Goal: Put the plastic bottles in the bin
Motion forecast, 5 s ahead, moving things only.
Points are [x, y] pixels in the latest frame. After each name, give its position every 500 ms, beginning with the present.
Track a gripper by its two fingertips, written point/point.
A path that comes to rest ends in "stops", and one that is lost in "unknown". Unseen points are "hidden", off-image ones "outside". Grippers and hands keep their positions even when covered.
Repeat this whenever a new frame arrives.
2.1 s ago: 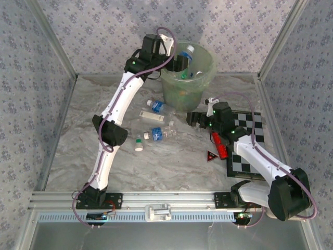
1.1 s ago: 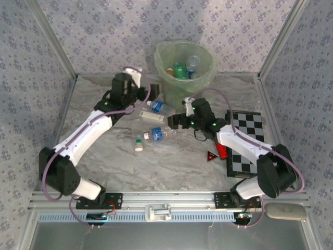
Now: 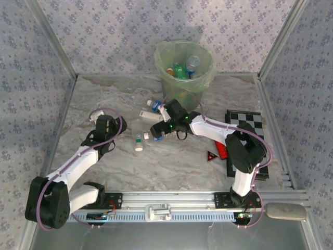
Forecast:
blue-label water bottle 2: [161, 133] [160, 134] [158, 135] [158, 135] [156, 132] [160, 106] [175, 72] [191, 49] [188, 56] [187, 62] [185, 68]
robot's left gripper: [105, 130]/[120, 121] [106, 130]/[121, 120] [107, 128]/[122, 118] [107, 128]/[122, 118] [106, 127]/[121, 118] [106, 126]/[121, 116] [113, 126]/[127, 117] [121, 128]/[135, 120] [121, 129]/[135, 121] [120, 128]/[135, 120] [122, 130]/[137, 122]
robot's right gripper: [154, 131]/[168, 124] [157, 140]/[171, 131] [158, 142]/[172, 132] [160, 144]/[169, 134] [159, 143]/[166, 136] [159, 117]/[166, 111] [173, 79]/[182, 75] [189, 57]/[200, 55] [185, 64]/[196, 62] [181, 66]/[200, 62] [190, 83]/[210, 80]

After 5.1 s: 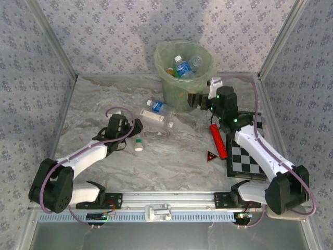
clear bottle with green neck band: [137, 135] [137, 135] [137, 135] [137, 135] [136, 118] [144, 75] [164, 51] [171, 52] [171, 59] [170, 62] [170, 62]
robot's left gripper: [123, 130]/[138, 123] [127, 131]/[143, 125] [130, 131]/[145, 127] [132, 132]/[141, 130] [126, 116]/[136, 114] [134, 68]/[145, 68] [160, 46]/[170, 48] [166, 45]/[175, 47] [163, 46]/[179, 49] [158, 53]/[175, 55] [122, 79]/[140, 78]
robot's right gripper: [191, 93]/[209, 91] [191, 116]/[208, 117] [188, 116]/[205, 117] [186, 115]/[203, 116] [185, 116]/[202, 116] [185, 115]/[202, 115] [185, 117]/[201, 117] [184, 118]/[200, 119] [184, 118]/[201, 118] [182, 120]/[199, 120] [161, 120]/[177, 115]

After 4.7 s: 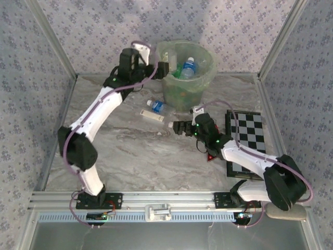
frosted bottle with white label: [155, 118] [155, 118] [155, 118] [155, 118] [153, 120] [151, 118] [151, 110] [162, 81] [191, 54] [197, 45] [197, 52]
robot's left gripper: [149, 62]/[166, 64] [109, 94]/[127, 90] [100, 125]/[116, 116] [101, 127]/[115, 118] [99, 127]/[113, 117] [97, 128]/[112, 117] [97, 128]/[111, 117] [103, 128]/[117, 118] [116, 124]/[131, 116] [121, 125]/[136, 118] [122, 125]/[137, 118]
robot's right gripper: [176, 122]/[193, 120] [151, 119]/[167, 113] [145, 118]/[160, 111] [149, 125]/[161, 113] [149, 129]/[159, 117] [150, 127]/[156, 120] [147, 117]/[153, 110] [158, 90]/[167, 84] [186, 59]/[197, 56] [192, 49]/[203, 47] [192, 59]/[204, 56]

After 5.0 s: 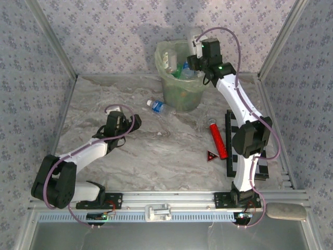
blue-label water bottle 3: [161, 108] [161, 108] [161, 108] [161, 108] [161, 108] [161, 108] [161, 108] [161, 108] [160, 108] [157, 107] [153, 104]
robot's left gripper: [122, 125]/[137, 118] [122, 126]/[138, 120] [124, 123]/[139, 117] [124, 123]/[139, 116] [125, 123]/[141, 117] [137, 118]/[152, 112] [146, 117]/[160, 108] [150, 115]/[160, 103] [150, 116]/[160, 103] [152, 115]/[158, 107] [146, 111]/[152, 104]
robot's right gripper: [192, 59]/[204, 56] [186, 59]/[205, 54] [195, 48]/[215, 45] [186, 56]/[199, 54] [184, 57]/[201, 54] [200, 65]/[221, 62] [205, 100]/[224, 101] [208, 109]/[225, 112] stops

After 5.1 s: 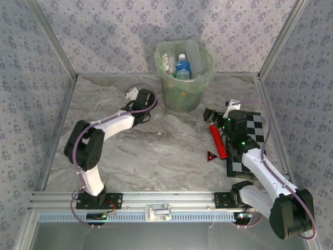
blue-label water bottle 2: [183, 69] [183, 69] [183, 69] [184, 69] [189, 69] [190, 69] [190, 69] [189, 69] [189, 69] [186, 69] [186, 69]
frosted bottle with white label: [195, 58] [195, 58] [195, 58] [196, 58] [201, 55] [203, 55] [203, 55] [203, 55] [203, 55] [198, 56] [196, 57]
blue-label water bottle 3: [152, 103] [151, 79] [165, 50] [180, 52] [181, 63] [179, 63] [178, 63] [178, 63] [177, 63] [175, 61] [174, 60]
robot's left gripper: [144, 106]/[151, 99] [145, 78]/[155, 75] [161, 41]/[172, 42] [176, 50]/[186, 52] [177, 61]/[187, 63] [174, 59]/[190, 62] [152, 65]/[170, 67] [121, 105]/[139, 101] [124, 121]/[140, 116] [118, 120]/[135, 115] [106, 121]/[124, 115]
robot's right gripper: [208, 109]/[226, 112] [208, 109]/[225, 112] [208, 109]/[226, 112] [210, 108]/[228, 112] [210, 108]/[228, 112] [210, 109]/[228, 112] [214, 96]/[233, 100] [208, 57]/[226, 61] [198, 47]/[210, 48] [188, 50]/[199, 50] [185, 51]/[203, 50]

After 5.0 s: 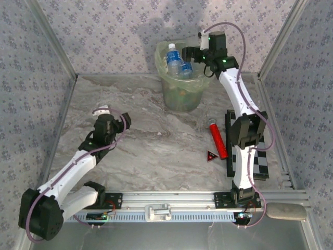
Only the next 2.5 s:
robot's left gripper: [107, 121]/[124, 115] [85, 124]/[103, 115] [83, 129]/[101, 121] [87, 126]/[105, 121] [92, 120]/[110, 118] [92, 121]/[110, 119]
robot's right gripper: [185, 52]/[202, 51] [203, 72]/[223, 70] [221, 118]/[240, 121] [224, 117]/[242, 120] [227, 117]/[245, 120] [227, 118]/[245, 121]

